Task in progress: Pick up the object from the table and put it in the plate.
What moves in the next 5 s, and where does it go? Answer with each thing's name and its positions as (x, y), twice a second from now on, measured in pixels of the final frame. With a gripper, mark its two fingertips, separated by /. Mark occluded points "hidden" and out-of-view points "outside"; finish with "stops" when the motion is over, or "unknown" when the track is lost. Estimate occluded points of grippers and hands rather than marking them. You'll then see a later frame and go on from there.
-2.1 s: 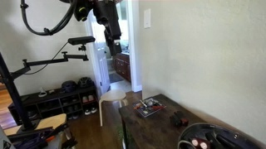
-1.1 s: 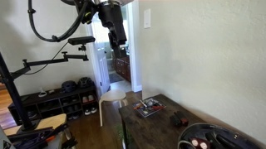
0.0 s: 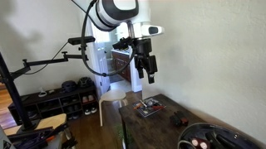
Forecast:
gripper: (151, 83)/(142, 78) (152, 84)/(142, 79) (163, 94)/(152, 88) (173, 101)/(158, 95) (177, 103)/(161, 98) (177, 103)/(161, 98) (181, 109)/(164, 104) (184, 112)/(166, 107) (185, 117)/(167, 112) (188, 120)/(170, 116) (186, 122)/(169, 118)

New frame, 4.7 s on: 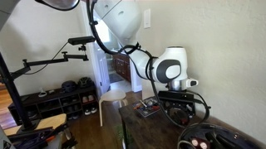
black and red bike light: (177, 119) (177, 119) (178, 120) (178, 118) (177, 112) (182, 106) (197, 108) (200, 121) (199, 129) (197, 133) (198, 135)
gripper: (188, 121)/(169, 117) (184, 122)/(170, 119) (182, 120)/(174, 119) (182, 119)/(175, 118) (179, 112)/(172, 111) (186, 104)/(178, 104) (202, 109)/(192, 108) (205, 120)/(195, 118) (204, 127)/(193, 125) (204, 130)/(191, 127) (209, 128)/(186, 122)

